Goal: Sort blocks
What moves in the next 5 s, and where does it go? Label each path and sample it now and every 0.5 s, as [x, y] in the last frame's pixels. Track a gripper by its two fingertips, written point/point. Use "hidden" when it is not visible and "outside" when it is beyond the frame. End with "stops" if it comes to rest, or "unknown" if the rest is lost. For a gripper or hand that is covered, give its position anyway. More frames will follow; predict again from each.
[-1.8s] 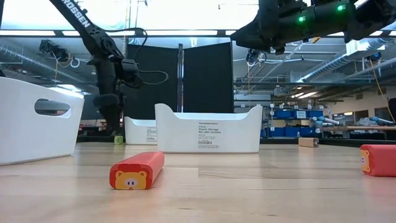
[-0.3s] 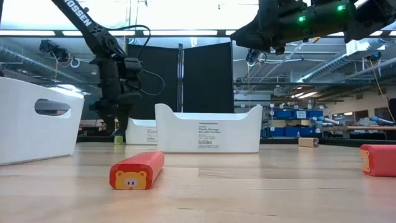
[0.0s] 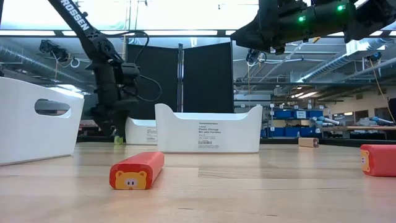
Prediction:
green block: [119, 140] [119, 140] [119, 140] [117, 140] [116, 140] [111, 136] [126, 103] hidden hidden hidden hidden
robot's left gripper: [109, 137]/[121, 137] [108, 140]/[120, 140] [107, 143]/[119, 143] [112, 142]/[120, 142] [111, 143]/[114, 143] [100, 141]/[102, 142] [108, 103]/[111, 103] [154, 105]/[156, 104] [153, 83]/[164, 77] [131, 47]/[138, 38] [125, 55]/[128, 41]
robot's right gripper: [231, 38]/[237, 43] [231, 37]/[237, 43] [231, 37]/[237, 43] [231, 38]/[237, 43] [231, 38]/[237, 43] [231, 37]/[237, 43] [231, 38]/[237, 43] [231, 35]/[237, 42] [233, 53]/[241, 59] [268, 102]/[280, 103] [294, 123]/[313, 122]

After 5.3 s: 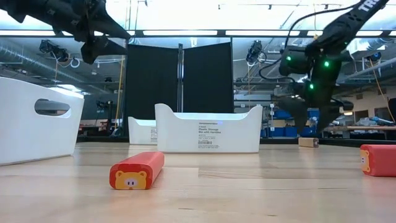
tan block: [308, 142] [309, 142] [309, 142] [239, 71] hidden hidden hidden hidden hidden hidden hidden
red block with lion face: [137, 170] [137, 170] [137, 170] [137, 170] [137, 170] [137, 170] [137, 170] [137, 170] [137, 170] [138, 149] [140, 96]
robot's left gripper: [129, 53]/[130, 38] [129, 52]/[131, 37] [130, 49]/[131, 34] [130, 52]/[132, 38] [142, 58]/[144, 44] [140, 47]/[133, 28] [157, 38]/[135, 23] [174, 86]/[139, 84] [173, 134]/[120, 144] [170, 175]/[119, 188] [161, 173]/[142, 177]
robot's right gripper: [299, 134]/[318, 133] [311, 146]/[326, 145] [310, 146]/[315, 146] [239, 75]/[241, 77] [212, 94]/[218, 101] [217, 27]/[222, 41] [228, 17]/[232, 29] outside/[246, 4] outside/[245, 0] stops

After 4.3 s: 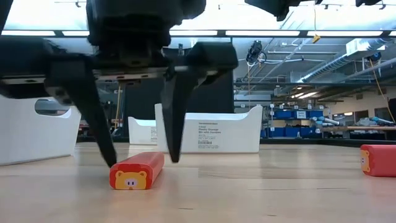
red block with lion face: [137, 170] [139, 117] [141, 64] [142, 32] hidden hidden hidden hidden hidden hidden hidden
red block with lion face: [381, 160] [381, 160] [381, 160] [381, 160] [381, 160] [381, 160] [381, 160] [381, 160] [270, 117] [128, 20] [9, 38]
robot's left gripper: [172, 162]/[115, 175] [157, 182]/[136, 187] [188, 99]/[173, 99] [93, 51]/[85, 48] [6, 115]/outside [90, 40]/[70, 20] outside outside outside outside outside
robot's right gripper: outside outside/[245, 1] outside outside outside [285, 22]/[270, 47] [392, 123]/[353, 128] outside/[371, 179] [246, 117]/[244, 118] [112, 1]/[116, 8] outside/[12, 20]

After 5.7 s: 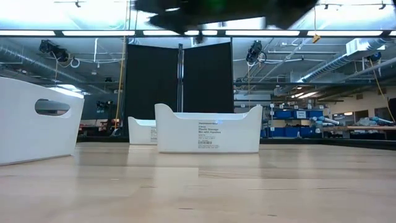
tan block: hidden hidden hidden hidden hidden hidden [173, 25] [191, 63] hidden hidden hidden
robot's left gripper: outside outside outside outside outside outside outside [211, 66]/[214, 65] [209, 69]/[222, 57] outside outside
robot's right gripper: [135, 5]/[150, 19] outside/[219, 8] outside/[219, 9] outside/[219, 9] outside/[219, 9] outside/[219, 8] outside outside outside outside/[257, 20] outside

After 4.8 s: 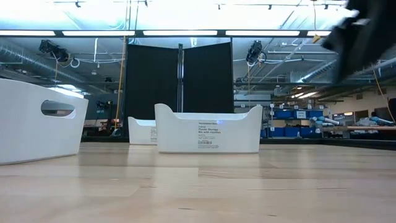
robot's left gripper: outside outside outside outside outside outside outside outside outside [384, 46]/[381, 48] outside
robot's right gripper: [355, 72]/[335, 85] outside outside outside outside outside [209, 64]/[213, 66] [212, 46]/[228, 56] outside outside outside

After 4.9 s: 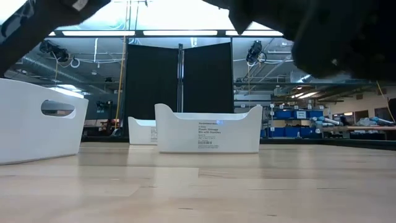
green block with eyes: hidden hidden hidden hidden hidden hidden hidden [245, 156] [99, 154] [93, 155] [93, 155]
robot's left gripper: outside outside outside outside [372, 47]/[373, 45] [301, 29]/[300, 27] outside outside [155, 46]/[152, 44] [143, 102]/[142, 104] [122, 116]/[136, 118]
robot's right gripper: outside outside outside outside outside outside outside [325, 132]/[325, 132] [347, 52]/[347, 52] [337, 33]/[337, 33] [328, 31]/[328, 31]

